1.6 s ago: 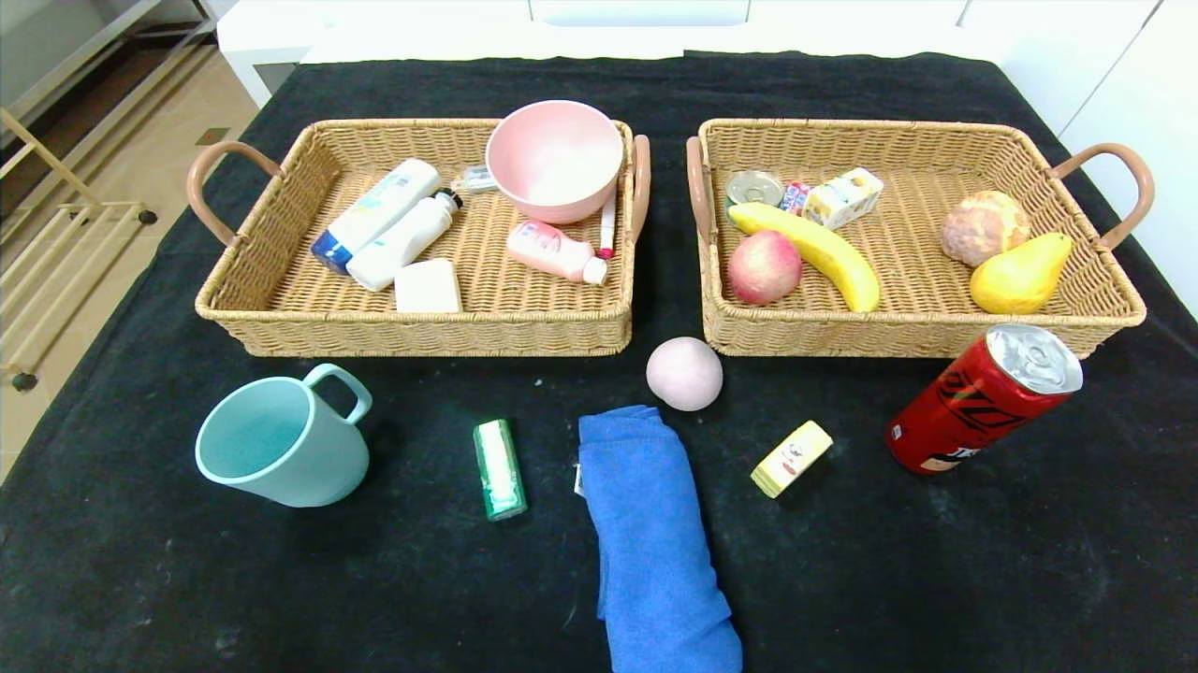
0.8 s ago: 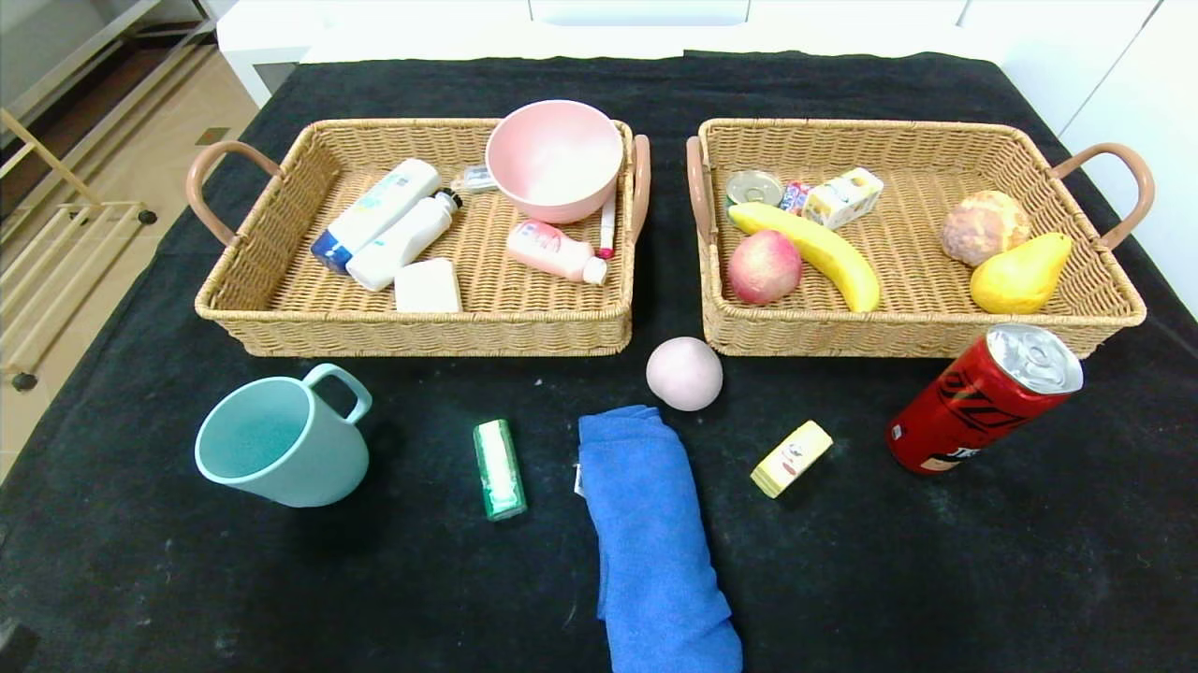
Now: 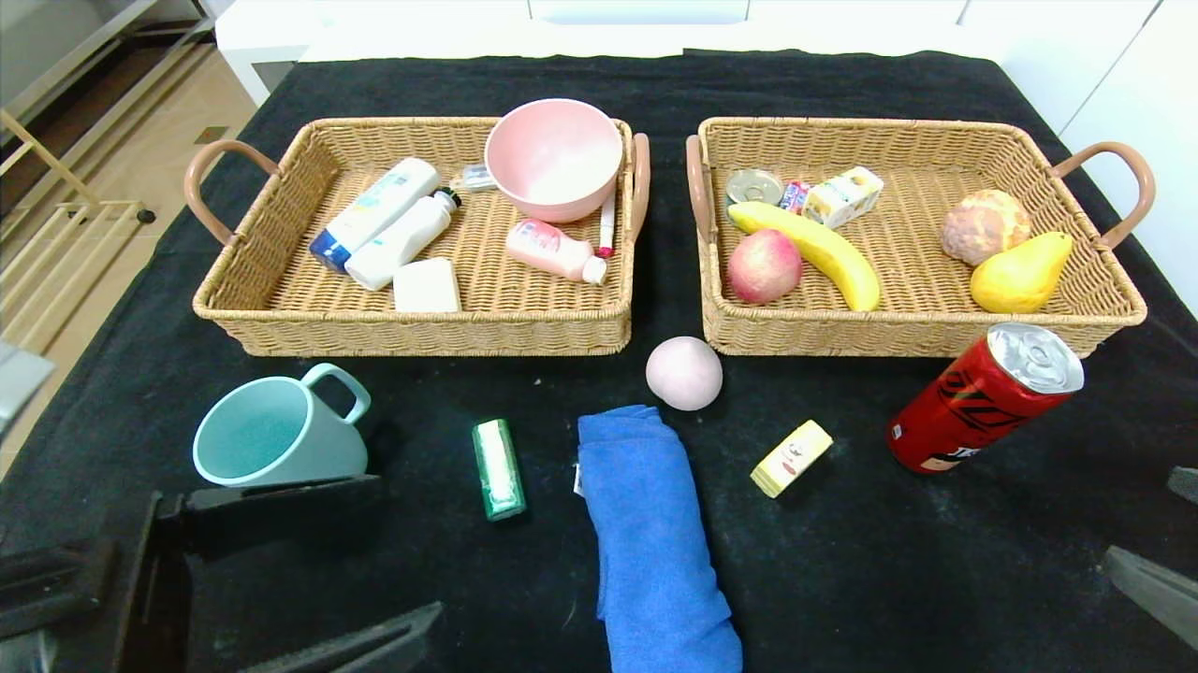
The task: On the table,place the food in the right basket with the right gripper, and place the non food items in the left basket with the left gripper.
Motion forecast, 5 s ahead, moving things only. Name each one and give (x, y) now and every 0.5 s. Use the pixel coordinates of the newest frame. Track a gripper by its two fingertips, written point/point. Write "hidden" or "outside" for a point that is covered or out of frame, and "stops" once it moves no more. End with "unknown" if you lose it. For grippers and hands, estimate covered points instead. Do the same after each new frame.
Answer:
red soda can: (981, 400) (981, 400) (981, 400) (981, 400) (981, 400) (981, 400) (981, 400) (982, 399) (994, 394) (1015, 386) (1035, 378)
robot's left gripper: (382, 490)/(436, 624) (471, 459)/(557, 569) (463, 437)/(556, 524) (439, 419)/(535, 505) (435, 411)/(532, 496) (432, 409)/(529, 496) (435, 415)/(531, 503) (438, 418)/(534, 508) (437, 418)/(533, 508) (434, 418)/(530, 511) (429, 411)/(525, 505)
robot's right gripper: (1112, 556)/(1177, 480) (1076, 574)/(1142, 495) (1072, 573)/(1142, 498) (1048, 576)/(1127, 500) (969, 421)/(1076, 396) (956, 409)/(1066, 392) (942, 386)/(1051, 377) (929, 387)/(1036, 379) (941, 386)/(1003, 382) (936, 389)/(996, 384) (960, 377)/(1021, 369)

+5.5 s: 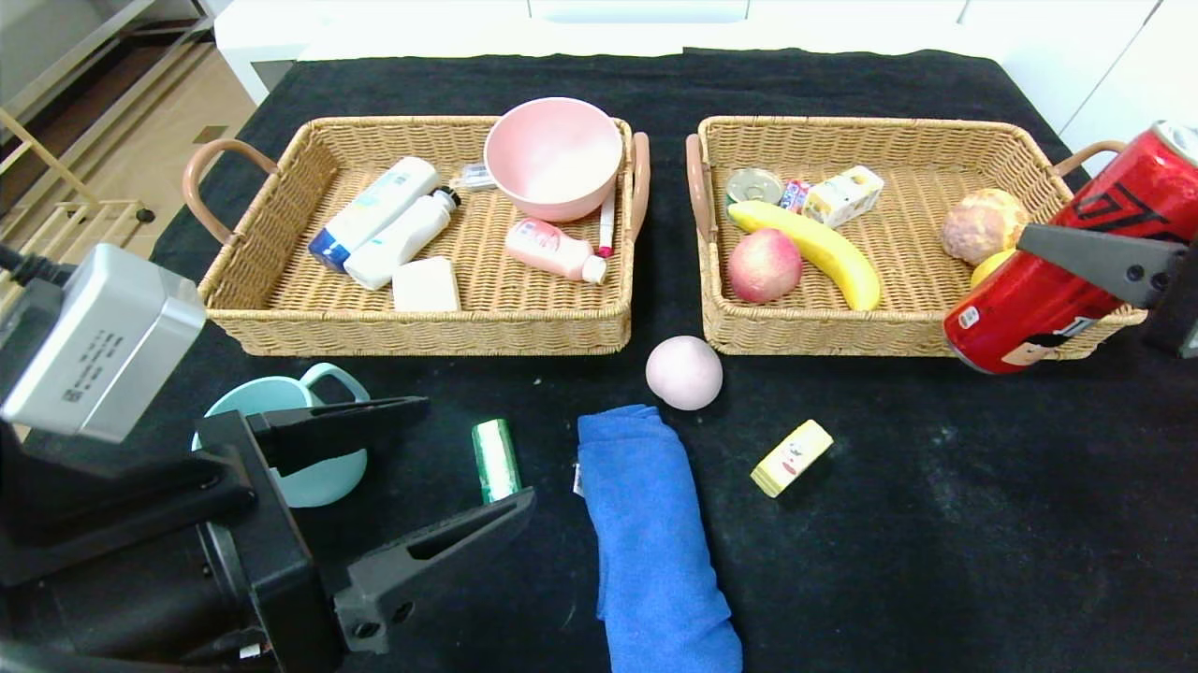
red soda can: (1084, 249) (1029, 145) (967, 115) (937, 140) (923, 175) (913, 185) stops
robot's left gripper: (425, 408)/(522, 504) (416, 407)/(512, 505) (414, 407)/(510, 506) (414, 406)/(510, 505) (414, 409)/(510, 508) (406, 401)/(502, 502) (398, 396)/(495, 497) (398, 397)/(495, 498) (402, 400)/(499, 500) stops
robot's right gripper: (1030, 234)/(1092, 234) (971, 129)/(1033, 136) (925, 104)/(983, 111) (898, 137)/(951, 142) (888, 161)/(945, 166) (883, 162)/(961, 168) (915, 187)/(1010, 193) (892, 299)/(1009, 291) (859, 378)/(979, 380) (797, 419)/(916, 417) (764, 445)/(879, 438)

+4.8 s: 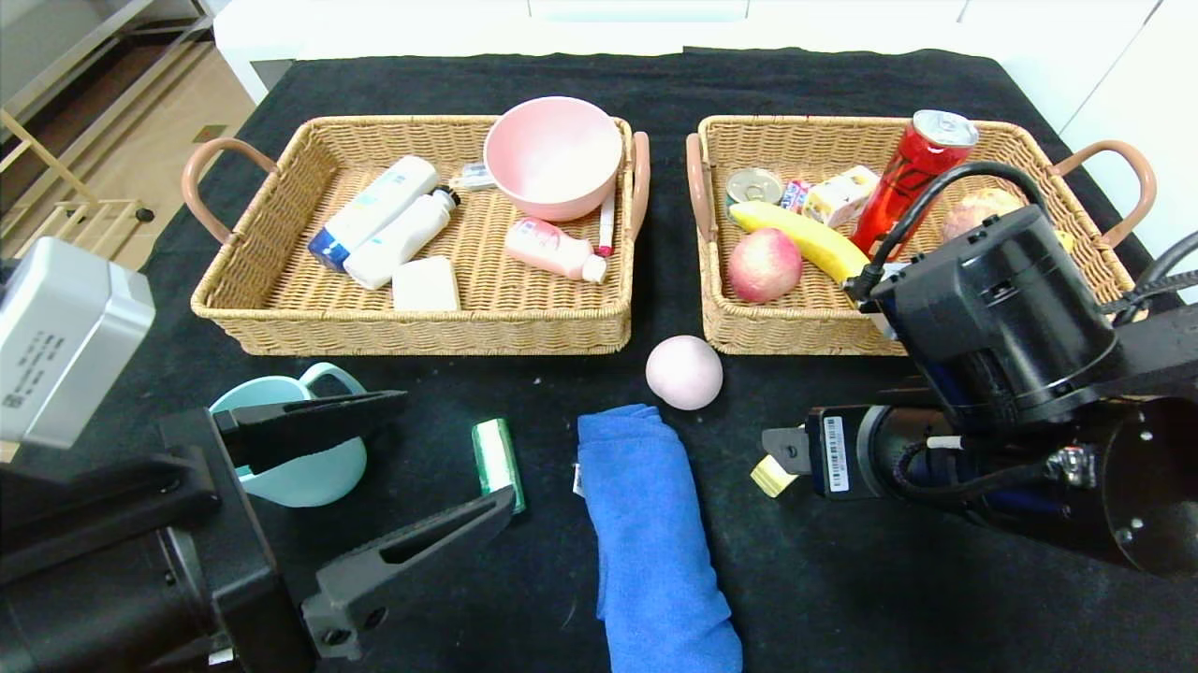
small yellow box: (792, 458) (792, 458) (792, 458) hidden hidden (795, 458) (813, 411) (830, 365) (847, 303) hidden (822, 280)
robot's right gripper: (775, 438)/(891, 431) (751, 448)/(864, 445) (745, 449)/(856, 449) (751, 445)/(844, 446) (787, 449)/(812, 449) (790, 452)/(814, 452) (802, 440)/(826, 440) (826, 382)/(851, 380) (844, 286)/(869, 285) (840, 227)/(863, 225) (835, 222)/(872, 221)

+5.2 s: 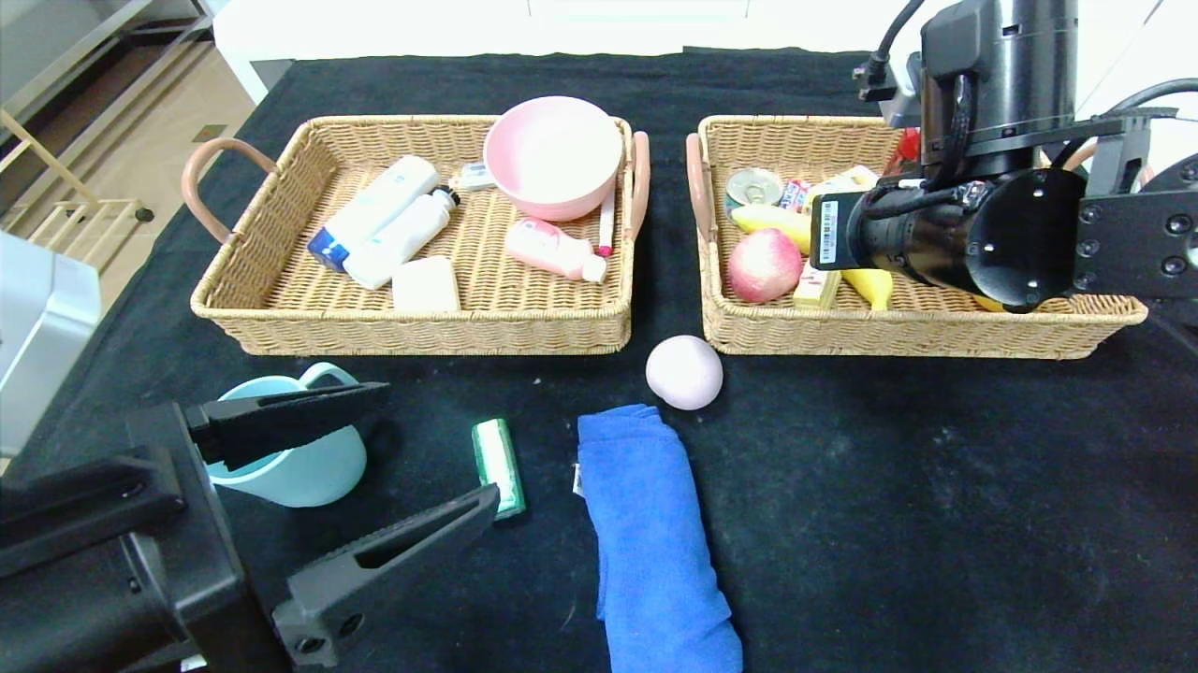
robot's right gripper: (821, 224)/(882, 221) (801, 226)/(894, 221) (777, 261)/(886, 254) (719, 345)/(842, 339) (655, 378)/(776, 375) (645, 372)/(760, 379) (638, 371)/(749, 383) (634, 359)/(740, 374) (630, 360)/(733, 374) (644, 368)/(715, 378) (675, 375)/(684, 376)

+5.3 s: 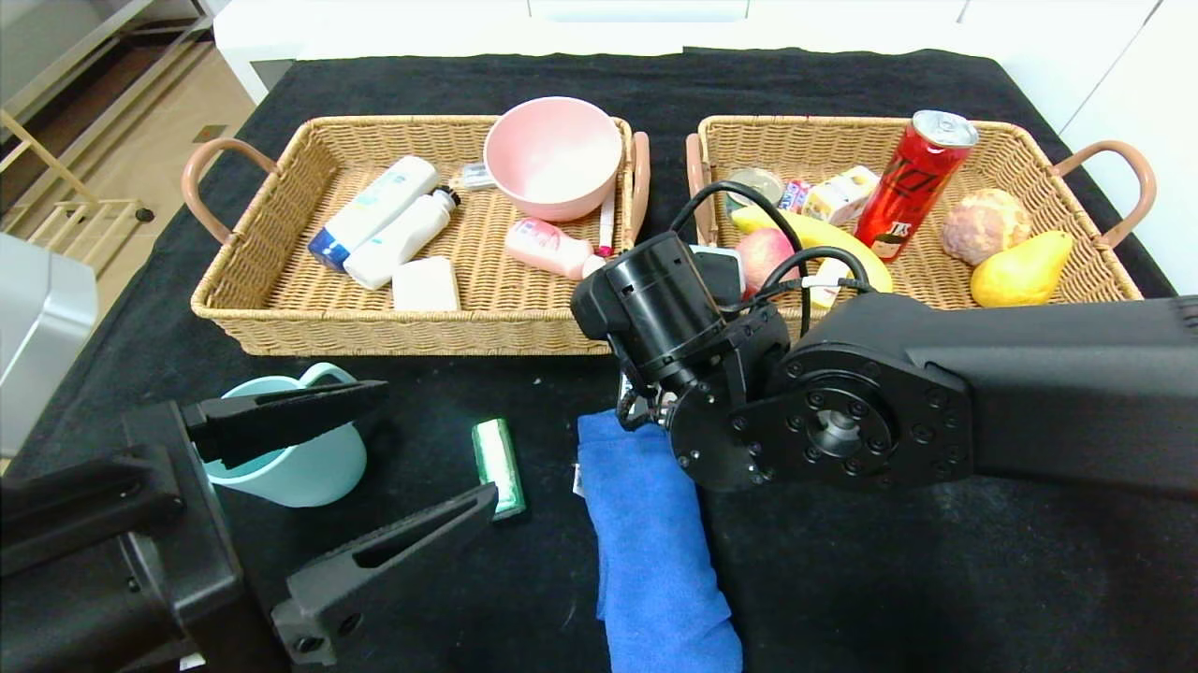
pale pink round bun: hidden hidden (708, 325) hidden (826, 264) (846, 241) (843, 234) (845, 243) (895, 286) hidden (923, 297)
robot's right gripper: (676, 377)/(684, 378) (677, 376)/(686, 377) (695, 344)/(705, 344) (758, 293)/(768, 294) (831, 248)/(840, 248) (844, 228)/(854, 229) (837, 223)/(851, 223) (805, 224)/(878, 227) (788, 226)/(885, 230) (781, 233)/(889, 236) (767, 314)/(874, 292)

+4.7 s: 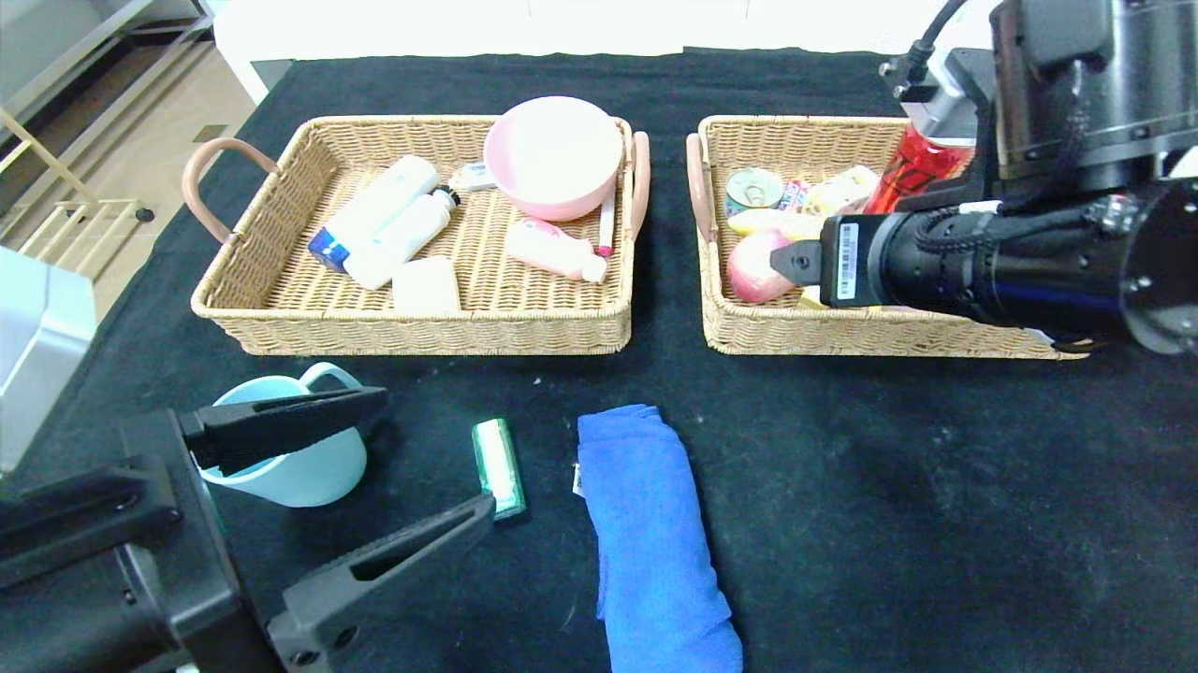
robot's left gripper: (384, 400)/(482, 509) (395, 411)/(493, 516) (389, 402)/(491, 498) (397, 398)/(503, 484) (371, 391)/(487, 460) (391, 389)/(515, 451) (485, 419)/(623, 432) (531, 493)/(669, 507) (556, 522)/(689, 539) (572, 534)/(701, 555) (574, 541)/(701, 564)
robot's right gripper: (782, 257)/(894, 254) (743, 363)/(837, 316) (779, 445)/(849, 361) (819, 452)/(879, 370) (831, 452)/(889, 379) (850, 418)/(912, 350) (863, 400)/(927, 335) stops

